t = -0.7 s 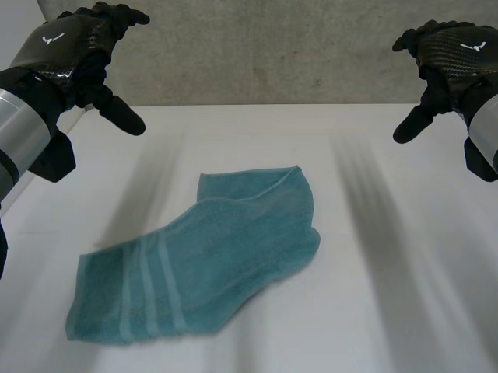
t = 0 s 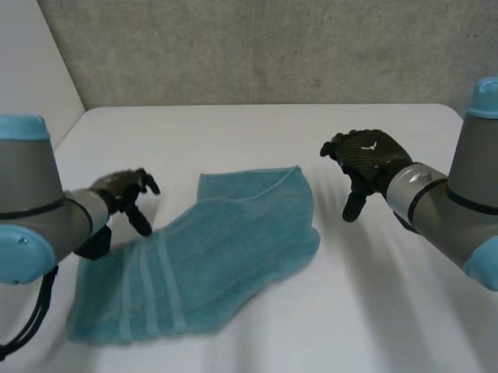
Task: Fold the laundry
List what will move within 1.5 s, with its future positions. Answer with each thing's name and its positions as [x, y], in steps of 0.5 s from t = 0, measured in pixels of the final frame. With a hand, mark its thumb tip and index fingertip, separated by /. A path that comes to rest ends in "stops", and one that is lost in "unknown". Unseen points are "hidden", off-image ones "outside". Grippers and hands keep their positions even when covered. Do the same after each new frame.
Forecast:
teal towel: [199, 256] [210, 252] [191, 233] [198, 70]
left robot hand: [148, 232]/[158, 192] [178, 240]/[187, 211] [163, 198]/[176, 164] [128, 25]/[142, 0]
right robot hand: [348, 218]/[321, 154] [345, 225]/[321, 164] [265, 225]/[225, 176] [317, 25]/[302, 9]

